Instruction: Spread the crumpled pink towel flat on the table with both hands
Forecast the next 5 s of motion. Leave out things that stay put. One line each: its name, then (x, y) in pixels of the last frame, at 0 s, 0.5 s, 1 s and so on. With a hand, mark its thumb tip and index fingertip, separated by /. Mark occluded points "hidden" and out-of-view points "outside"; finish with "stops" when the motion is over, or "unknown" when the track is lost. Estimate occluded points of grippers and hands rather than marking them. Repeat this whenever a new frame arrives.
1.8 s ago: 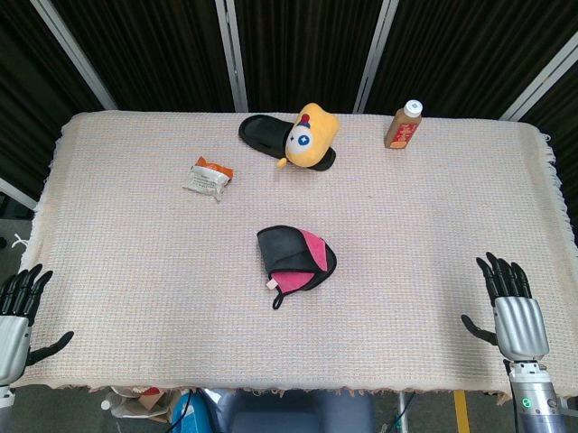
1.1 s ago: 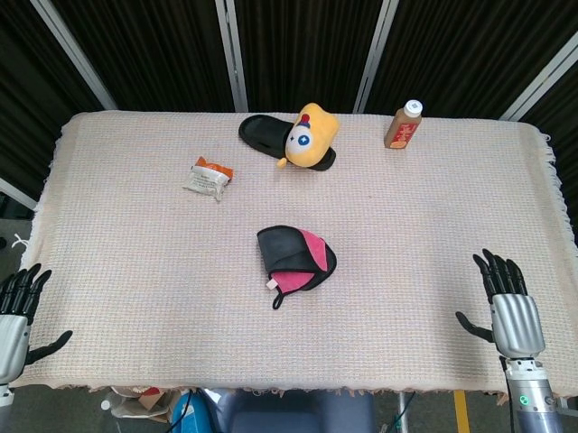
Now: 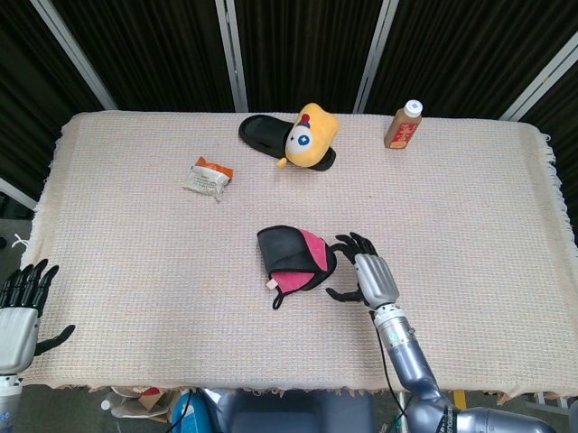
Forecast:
pink and black towel: (295, 260) (295, 260) (296, 259) (297, 260) (299, 253) (305, 234) (301, 232) (305, 231) (310, 232) stops
left robot hand: (74, 327)/(58, 266) (72, 327)/(54, 266) (73, 327)/(57, 267) (75, 327)/(59, 268) (104, 312)/(89, 249) (144, 288)/(130, 226) (192, 259)/(174, 198) (224, 249)/(223, 198) (238, 229)/(242, 186) (260, 237)/(272, 190) (273, 244)/(283, 201)
right robot hand: (327, 290)/(330, 250) (315, 273)/(320, 255) (322, 271)/(323, 255) (323, 276)/(323, 260) (318, 237)/(317, 218) (309, 200)/(309, 181) (300, 200)/(300, 180) (309, 203)/(309, 181) (317, 205)/(317, 183) stops

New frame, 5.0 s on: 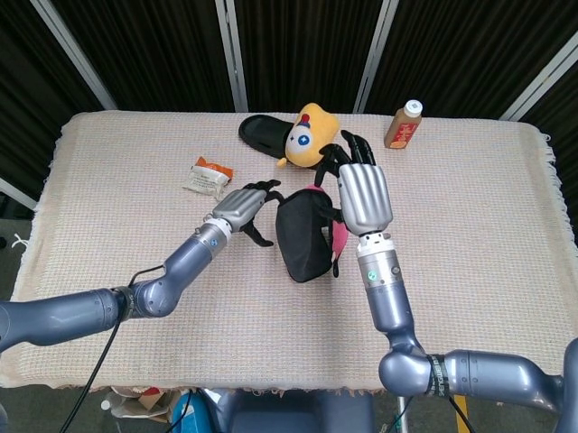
pink and black towel: (310, 234) (308, 235) (306, 235) (306, 234) (305, 233) (304, 232) (303, 230) (306, 216) (309, 205) (312, 187) (312, 183)
left robot hand: (273, 244)/(283, 201) (277, 251)/(284, 209) (269, 252)/(275, 216) (267, 246)/(271, 220) (266, 244)/(268, 222) (262, 246)/(265, 223) (260, 244)/(265, 222) (251, 220)/(253, 203) (241, 192)/(239, 178) (248, 177)/(245, 162) (256, 187)/(254, 171)
right robot hand: (319, 208)/(317, 186) (321, 210)/(319, 187) (321, 209)/(320, 185) (323, 207)/(322, 184) (326, 206)/(325, 183) (328, 206)/(327, 185) (334, 206)/(334, 186) (356, 204)/(358, 185) (371, 194)/(373, 176) (369, 171)/(373, 154) (369, 178)/(372, 160)

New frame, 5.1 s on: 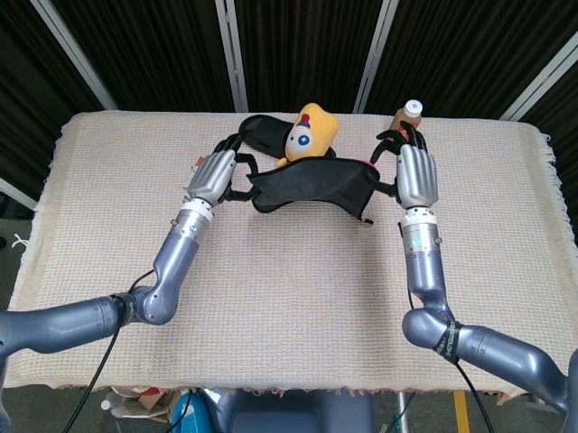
pink and black towel: (312, 183) (303, 225) (296, 240) (293, 251) (290, 259) (288, 264) (289, 278) stops
left robot hand: (257, 189)/(256, 174) (239, 242)/(238, 230) (237, 269)/(235, 258) (233, 285)/(231, 274) (228, 297)/(227, 287) (228, 306)/(227, 296) (223, 326)/(238, 265) (211, 318)/(231, 261) (219, 289)/(239, 249) (222, 272)/(240, 242) (215, 270)/(232, 239)
right robot hand: (369, 181)/(372, 162) (366, 243)/(368, 228) (353, 272)/(356, 259) (348, 290)/(351, 279) (343, 304)/(346, 294) (339, 312)/(342, 303) (349, 319)/(344, 276) (370, 315)/(373, 263) (385, 304)/(391, 252) (391, 298)/(399, 246) (389, 299)/(396, 247)

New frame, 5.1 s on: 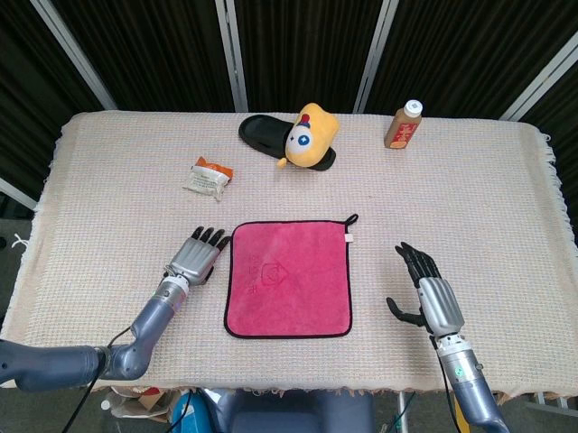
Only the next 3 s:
left robot hand: (213, 269)/(230, 238) (221, 262)/(238, 232) (231, 270)/(250, 241) (223, 264)/(241, 235) (225, 276)/(246, 235) (203, 278)/(210, 221) (131, 301)/(121, 240)
right robot hand: (388, 299)/(396, 247) (388, 298)/(396, 246) (390, 296)/(400, 244) (389, 296)/(399, 244) (389, 296)/(398, 244) (397, 297)/(403, 247) (426, 308)/(431, 258)

